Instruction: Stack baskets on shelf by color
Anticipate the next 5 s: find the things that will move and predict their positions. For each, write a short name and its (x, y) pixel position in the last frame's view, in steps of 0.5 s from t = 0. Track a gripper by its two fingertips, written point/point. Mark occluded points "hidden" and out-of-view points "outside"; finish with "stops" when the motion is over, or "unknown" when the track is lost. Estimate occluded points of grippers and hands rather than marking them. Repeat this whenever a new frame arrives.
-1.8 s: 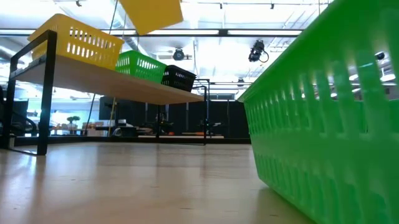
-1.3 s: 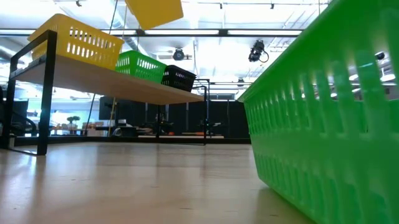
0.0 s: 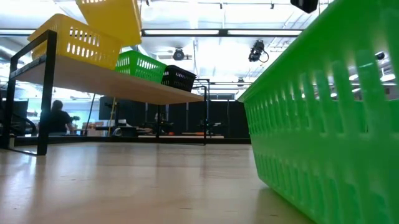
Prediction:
yellow plastic basket: (109, 14) (97, 22) (88, 24) (83, 19) (83, 21) (81, 23) (82, 31) (82, 39) (82, 39) (80, 39) (76, 40)
robot's left gripper: outside outside outside outside (95, 8)/(96, 4) (72, 19)/(72, 18) (70, 21)/(73, 17) (68, 26)/(78, 17) (71, 36)/(84, 32) (81, 37)/(85, 37) (77, 37)/(86, 36)
robot's right gripper: outside outside/(263, 7) outside/(266, 3) outside/(268, 1) outside outside outside outside outside outside outside

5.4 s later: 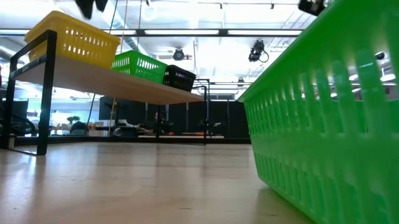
green plastic basket: (346, 128) (346, 128) (346, 128) (346, 128) (256, 92) (195, 26) (180, 19) (165, 11) (163, 17) (161, 18) (163, 34)
robot's left gripper: (89, 19)/(101, 12) outside outside outside outside outside outside outside outside outside outside
robot's right gripper: outside outside/(368, 24) outside/(394, 97) (381, 139)/(360, 138) (286, 93)/(286, 93) (205, 27)/(204, 27) (181, 7)/(181, 7) (174, 12)/(174, 12) (174, 19)/(174, 19) (170, 20)/(170, 20) (169, 29)/(169, 28)

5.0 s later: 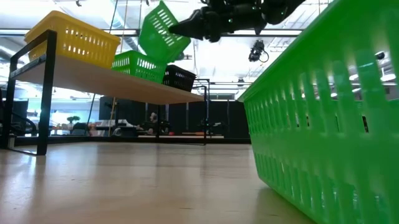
green plastic basket: (163, 34) (162, 44) (161, 48) (161, 48) (161, 48) (161, 48) (161, 48) (161, 48) (158, 48) (149, 35) (145, 31)
robot's left gripper: outside outside outside outside outside (169, 9)/outside (169, 31)/(177, 19) (166, 47)/(172, 44) (166, 44)/(166, 44) (160, 19)/(161, 19) (161, 16)/(161, 16)
robot's right gripper: (169, 29)/(169, 28) (169, 28)/(170, 27) (170, 24)/(173, 23) (199, 22)/(204, 26) (255, 46)/(258, 53) (295, 46)/(297, 50) (295, 43)/(298, 47) (295, 43)/(298, 47) (295, 43)/(298, 46) (295, 47)/(297, 50) (310, 72)/(311, 74)

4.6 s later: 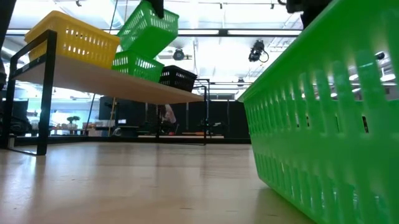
green plastic basket: (147, 32) (145, 31) (123, 35) (126, 40) (130, 46) (133, 49) (136, 49) (136, 48) (137, 48) (139, 48) (139, 54)
robot's left gripper: (160, 18)/(161, 18) (160, 17)/(161, 17) (133, 31)/(134, 31) (139, 31)/(140, 31) (140, 45)/(147, 43) (143, 46)/(152, 43) (148, 38)/(149, 38) (144, 38)/(145, 38) (144, 45)/(149, 43) (146, 44)/(147, 44) (142, 47)/(148, 46)
robot's right gripper: (297, 52)/(299, 55) (308, 71)/(309, 73) (305, 64)/(306, 67) stops

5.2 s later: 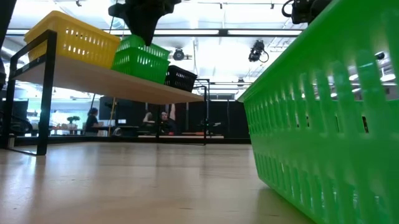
black plastic basket: hidden hidden hidden hidden hidden (323, 98) (273, 46) (249, 22) (231, 4) (220, 0) (203, 11)
robot's left gripper: (141, 47)/(149, 46) (154, 43)/(162, 40) outside outside outside outside outside outside outside outside outside
robot's right gripper: (305, 62)/(306, 66) (311, 61)/(310, 66) (341, 76)/(334, 86) (372, 110)/(357, 117) (356, 126)/(346, 128) (329, 101)/(327, 101) (297, 19)/(296, 19) outside outside outside (264, 3)/(260, 12)

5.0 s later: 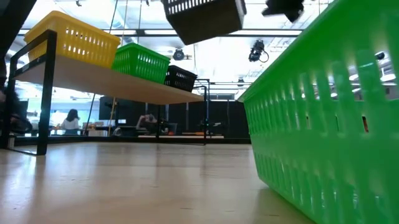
black plastic basket: (203, 11) (183, 30) (178, 42) (175, 46) (172, 50) (170, 54) (171, 60) (175, 64) (176, 67) (176, 73) (176, 77)
robot's left gripper: outside (182, 26)/(182, 26) (177, 37)/(176, 37) (157, 40)/(157, 40) (164, 50)/(164, 50) (166, 49)/(165, 49) (166, 57)/(166, 56) (169, 56)/(168, 56) (173, 56)/(169, 56) (171, 54)/(165, 54) (175, 26)/(172, 20)
robot's right gripper: (264, 3)/(260, 12) (281, 24)/(277, 33) (284, 30)/(280, 39) (287, 39)/(285, 46) (285, 39)/(283, 45) (285, 39)/(283, 46) (285, 39)/(283, 46) (286, 41)/(284, 47) (286, 42)/(283, 48) (286, 42)/(283, 48) (291, 40)/(287, 47)

